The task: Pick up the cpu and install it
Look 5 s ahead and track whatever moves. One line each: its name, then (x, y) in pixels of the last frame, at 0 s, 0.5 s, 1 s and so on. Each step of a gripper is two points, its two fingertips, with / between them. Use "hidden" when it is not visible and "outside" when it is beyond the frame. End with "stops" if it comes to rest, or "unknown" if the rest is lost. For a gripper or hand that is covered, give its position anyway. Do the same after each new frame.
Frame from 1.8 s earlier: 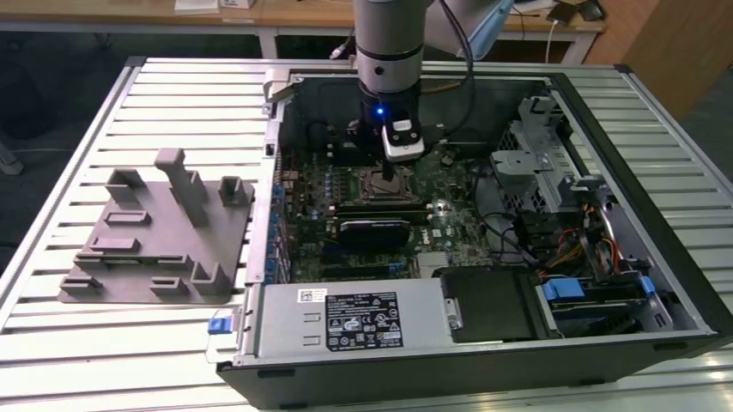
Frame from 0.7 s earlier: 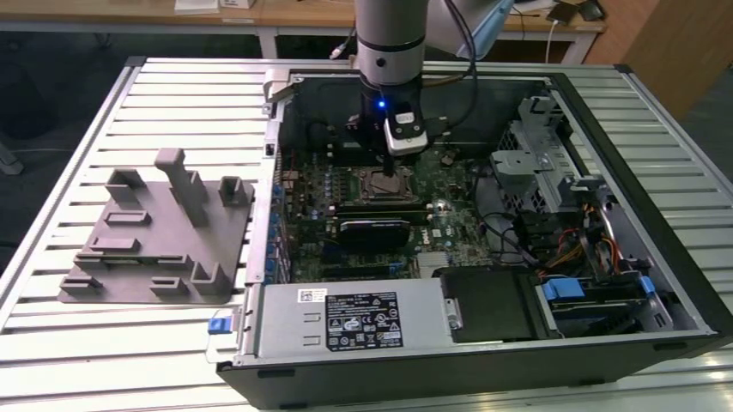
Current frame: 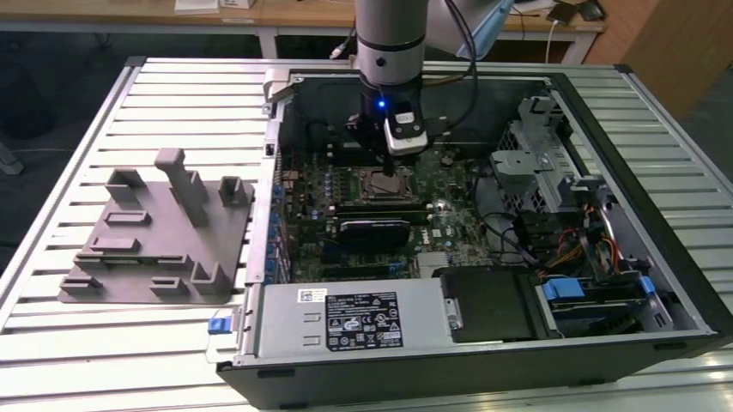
gripper: (389, 176)/(389, 176) (390, 175)/(389, 175) (390, 174)/(389, 174) (390, 177)/(390, 177) (391, 180)/(390, 180) (391, 184)/(391, 183) (392, 187)/(391, 187) (392, 191)/(392, 191) (391, 193)/(391, 193) stops

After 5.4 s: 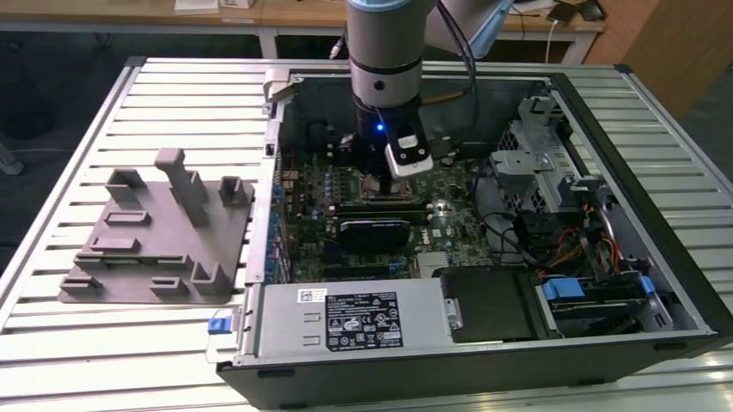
gripper: (386, 195)/(385, 195) (383, 196)/(383, 196) (378, 199)/(377, 199) (373, 202)/(372, 202) stops

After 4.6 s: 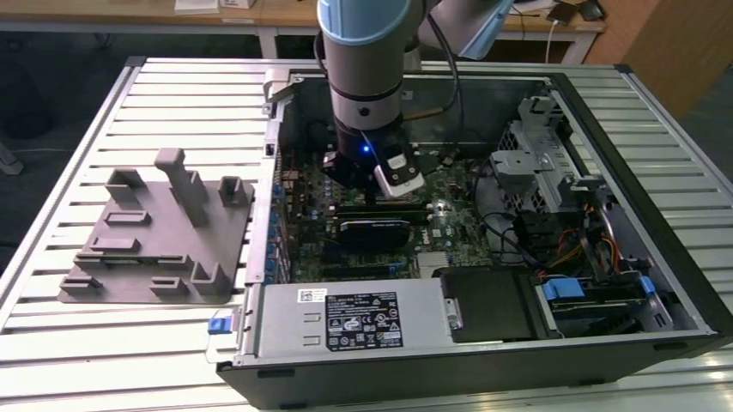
gripper: (371, 204)/(370, 204) (370, 204)/(369, 204) (366, 207)/(366, 207) (364, 204)/(364, 204) (363, 204)/(363, 204) (362, 201)/(362, 201) (360, 200)/(360, 200) (359, 200)/(359, 200) (359, 200)/(358, 200) (359, 196)/(359, 196) (359, 193)/(359, 193)

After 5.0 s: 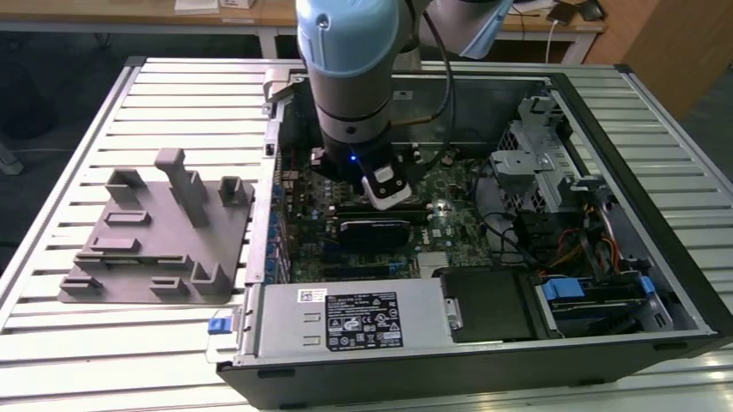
gripper: (359, 193)/(359, 193) (360, 192)/(360, 192) (362, 195)/(361, 195) (368, 196)/(368, 196) (374, 195)/(373, 195) (377, 194)/(377, 194) (380, 190)/(379, 190) (384, 187)/(383, 187) stops

